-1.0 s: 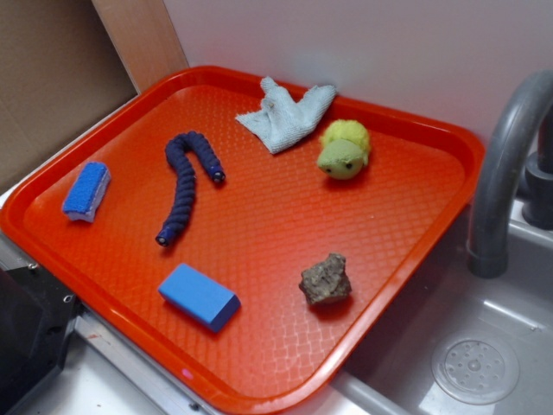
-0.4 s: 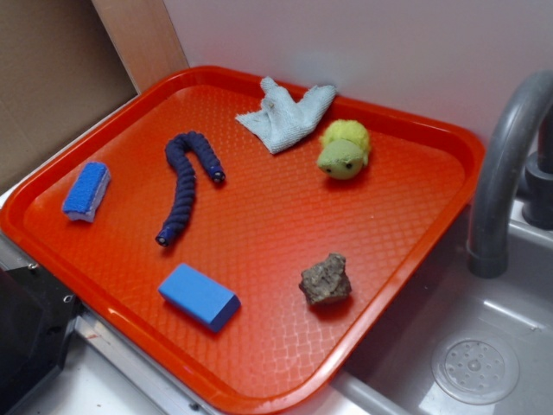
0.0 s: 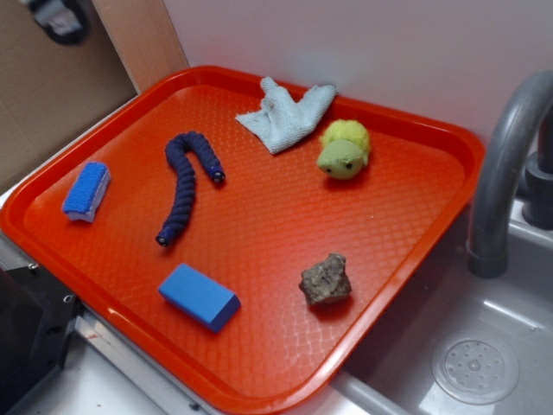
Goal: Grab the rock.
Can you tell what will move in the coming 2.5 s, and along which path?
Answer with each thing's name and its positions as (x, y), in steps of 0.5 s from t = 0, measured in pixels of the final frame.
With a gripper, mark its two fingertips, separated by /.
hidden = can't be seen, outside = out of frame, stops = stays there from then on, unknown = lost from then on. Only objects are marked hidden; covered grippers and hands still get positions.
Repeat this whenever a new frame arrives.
gray-brown rock: (326, 280) (326, 280) (326, 280) (326, 280) (326, 280) (321, 269)
robot's right gripper: outside/(94, 23) (264, 70)/(222, 136) (310, 193)/(243, 253) (350, 233)/(292, 295) (369, 263)/(312, 318) (362, 267)/(323, 310)

